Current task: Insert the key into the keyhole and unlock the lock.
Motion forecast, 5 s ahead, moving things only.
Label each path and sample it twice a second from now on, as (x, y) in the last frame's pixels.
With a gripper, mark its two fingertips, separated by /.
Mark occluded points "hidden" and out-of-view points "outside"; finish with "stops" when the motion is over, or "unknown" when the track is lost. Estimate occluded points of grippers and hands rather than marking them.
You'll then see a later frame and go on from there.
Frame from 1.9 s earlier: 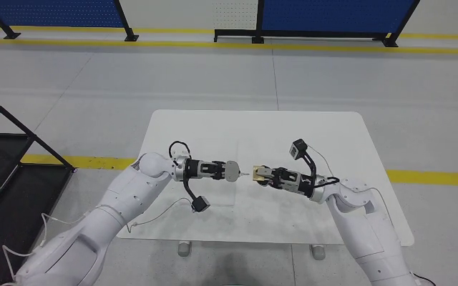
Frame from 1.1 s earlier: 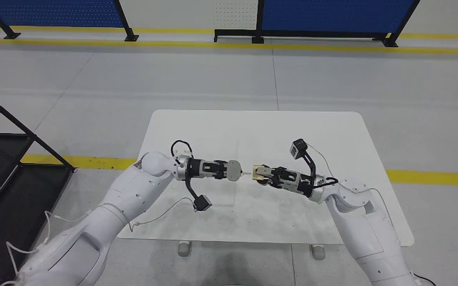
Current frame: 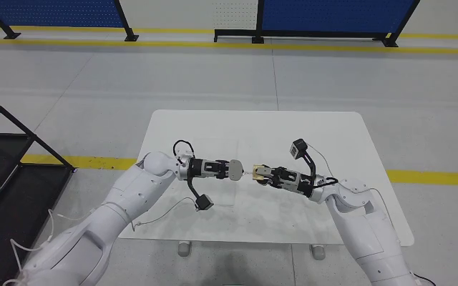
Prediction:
small silver key: (245, 172) (246, 173) (247, 172) (247, 171) (247, 169) (248, 169) (246, 169) (241, 177) (239, 191) (240, 194) (243, 195)
brass padlock: (261, 174) (261, 173) (262, 173) (262, 174) (261, 174) (262, 174) (261, 174) (262, 185) (262, 194) (261, 198) (260, 199)
robot's left gripper: (244, 172)/(244, 172) (246, 171)/(246, 171) (245, 167)/(245, 168) (246, 168)/(246, 168) (246, 167)/(246, 167) (247, 168)/(247, 168) (245, 169)/(245, 169) (239, 176)/(239, 176) (238, 191)/(238, 191) (239, 194)/(239, 194) (241, 195)/(241, 195)
robot's right gripper: (256, 171)/(256, 171) (256, 171)/(256, 171) (256, 171)/(256, 171) (256, 171)/(256, 171) (256, 171)/(256, 171) (256, 171)/(256, 171) (255, 171)/(255, 171) (257, 182)/(257, 182) (257, 196)/(257, 196) (255, 199)/(255, 199) (255, 201)/(255, 201)

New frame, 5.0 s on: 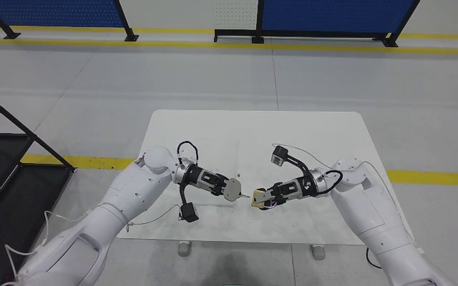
small silver key: (243, 195) (243, 197) (244, 197) (245, 197) (247, 197) (248, 197) (250, 197) (251, 198) (250, 198) (247, 186) (243, 173)
brass padlock: (260, 199) (260, 200) (260, 200) (260, 200) (260, 200) (260, 200) (260, 201) (259, 201) (258, 201) (255, 188) (251, 176)
robot's left gripper: (241, 195)/(241, 195) (242, 196)/(242, 197) (243, 197)/(243, 197) (244, 197)/(244, 197) (246, 196)/(246, 196) (248, 196)/(248, 197) (250, 196)/(250, 196) (246, 186)/(246, 196) (218, 161)/(226, 180) stops
robot's right gripper: (255, 201)/(255, 201) (254, 201)/(254, 202) (254, 201)/(254, 202) (254, 201)/(254, 202) (254, 201)/(254, 202) (254, 201)/(254, 202) (254, 201)/(254, 202) (254, 201)/(254, 202) (254, 201)/(254, 202) (249, 190)/(249, 190) (246, 176)/(246, 176)

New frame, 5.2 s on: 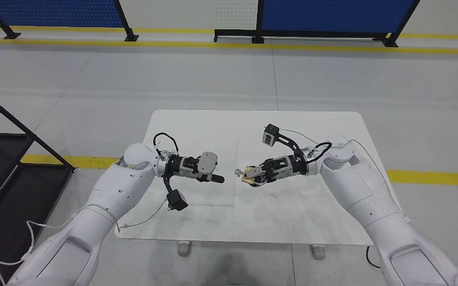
robot's left gripper: (216, 163)/(223, 182) (211, 146)/(221, 178) (223, 133)/(224, 179) (225, 130)/(230, 176) (221, 117)/(227, 155) (223, 116)/(231, 136) (225, 129)/(223, 127) (226, 129)/(224, 127) (222, 162)/(222, 147) (226, 179)/(230, 166) (235, 174)/(235, 163)

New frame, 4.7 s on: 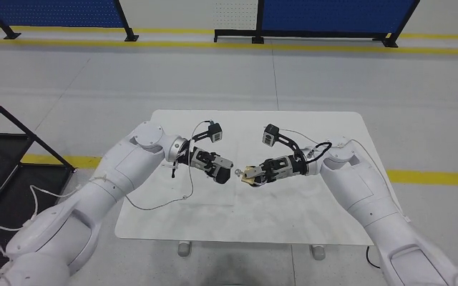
robot's left gripper: (229, 177)/(232, 163) (236, 175)/(236, 166) (233, 175)/(231, 162) (232, 175)/(230, 161) (232, 175)/(230, 161) (234, 178)/(226, 158) (236, 177)/(232, 164) (239, 173)/(238, 169) (240, 171)/(240, 170) stops

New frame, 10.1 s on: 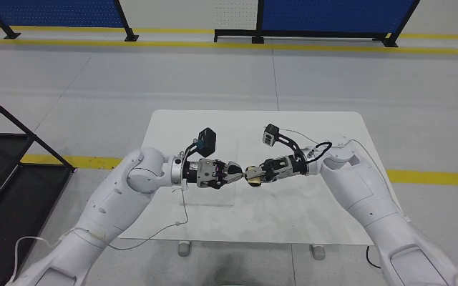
small silver key: (246, 174) (246, 174) (246, 174) (246, 172) (246, 172) (254, 171) (257, 172) (261, 173) (262, 173) (263, 175) (265, 179)
brass padlock: (255, 176) (255, 176) (255, 176) (256, 178) (256, 178) (262, 176) (264, 177) (265, 177) (266, 177) (266, 178) (267, 181)
robot's left gripper: (244, 176)/(244, 176) (245, 175)/(245, 175) (244, 175)/(245, 176) (225, 153)/(230, 179) (184, 143)/(194, 181) stops
robot's right gripper: (246, 176)/(246, 177) (246, 176)/(246, 177) (246, 176)/(246, 177) (246, 176)/(246, 177) (246, 176)/(246, 177) (252, 174)/(252, 175) (259, 180)/(260, 181) (258, 179)/(258, 179) (258, 173)/(258, 174) (259, 178)/(260, 179) (261, 182)/(262, 183)

